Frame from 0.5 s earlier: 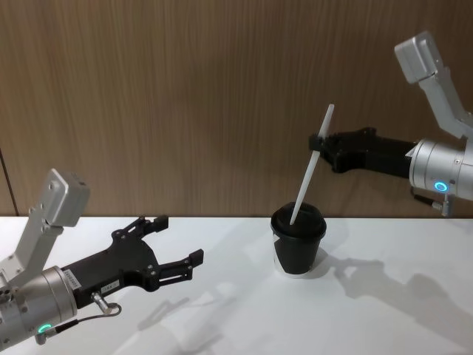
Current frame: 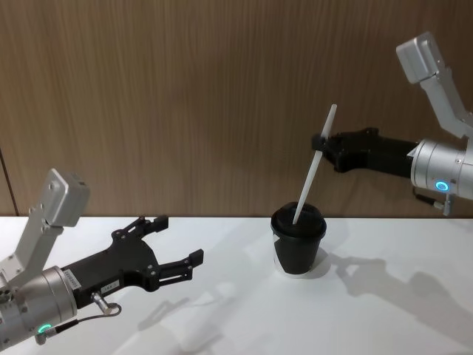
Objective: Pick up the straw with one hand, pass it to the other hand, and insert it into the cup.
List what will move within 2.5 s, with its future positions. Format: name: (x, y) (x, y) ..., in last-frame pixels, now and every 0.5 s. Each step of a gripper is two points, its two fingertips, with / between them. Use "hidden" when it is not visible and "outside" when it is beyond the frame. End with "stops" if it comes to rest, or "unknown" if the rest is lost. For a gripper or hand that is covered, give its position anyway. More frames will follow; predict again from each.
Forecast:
white straw: (315, 163) (320, 203) (297, 212) (284, 218) stops
robot's left gripper: (167, 219)/(201, 253) (167, 219)/(201, 253) (168, 219)/(201, 253) (164, 208)/(200, 240) (166, 167)/(207, 195) (174, 146)/(217, 173)
robot's right gripper: (315, 138)/(316, 138) (307, 142)/(319, 133) (300, 147)/(326, 129) (300, 147)/(335, 127) (309, 157)/(349, 140) (321, 161)/(363, 146)

